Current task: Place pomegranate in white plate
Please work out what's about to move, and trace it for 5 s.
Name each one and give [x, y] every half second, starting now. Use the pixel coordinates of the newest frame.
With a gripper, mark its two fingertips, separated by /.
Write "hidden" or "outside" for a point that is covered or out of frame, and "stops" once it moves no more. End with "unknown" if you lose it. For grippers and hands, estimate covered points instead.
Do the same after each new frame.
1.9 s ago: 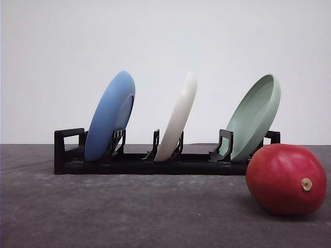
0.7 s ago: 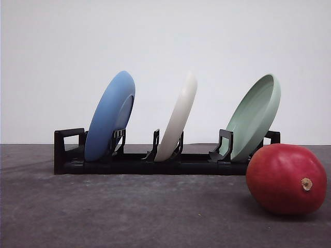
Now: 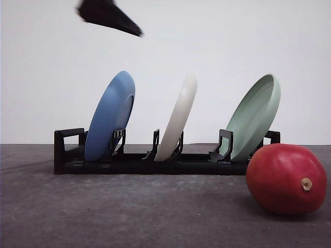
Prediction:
white plate: [176, 116] [176, 116] [176, 116] [176, 115] [180, 84] [173, 35] [121, 11] [108, 78] [100, 190] [102, 208] [102, 208]
robot's left gripper: [148, 25]/outside [189, 68]/[215, 51] [184, 80]/[210, 66] [197, 87]/[199, 86] [202, 85]/[202, 85] outside outside [139, 57]/[139, 57] [133, 206]/[133, 206] [130, 176]/[159, 205] [117, 44]/[151, 26]
robot's right gripper: outside outside outside outside outside outside outside outside outside outside outside/[320, 0]

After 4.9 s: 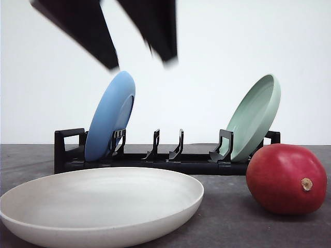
red pomegranate: [286, 179] [286, 179] [286, 179] [289, 175] [252, 145] [149, 103] [105, 106] [106, 137] [111, 166] [109, 170] [107, 175]
robot's left gripper: [125, 73]/[159, 65] outside outside outside outside stops
robot's right gripper: outside [272, 47]/[307, 79] [247, 131]/[290, 153] [249, 192]/[281, 202] [221, 154]/[246, 161] [93, 104]/[122, 120] [60, 98]/[93, 114] [61, 165]/[96, 173] [67, 178]/[103, 185] [55, 193]/[115, 200] [66, 129]/[123, 148]

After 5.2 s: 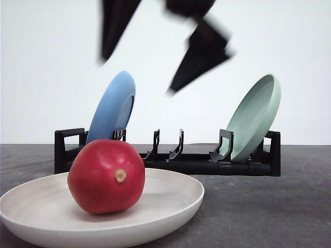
robot's right gripper: [104, 54]/[156, 83] outside outside outside outside outside outside outside outside outside outside

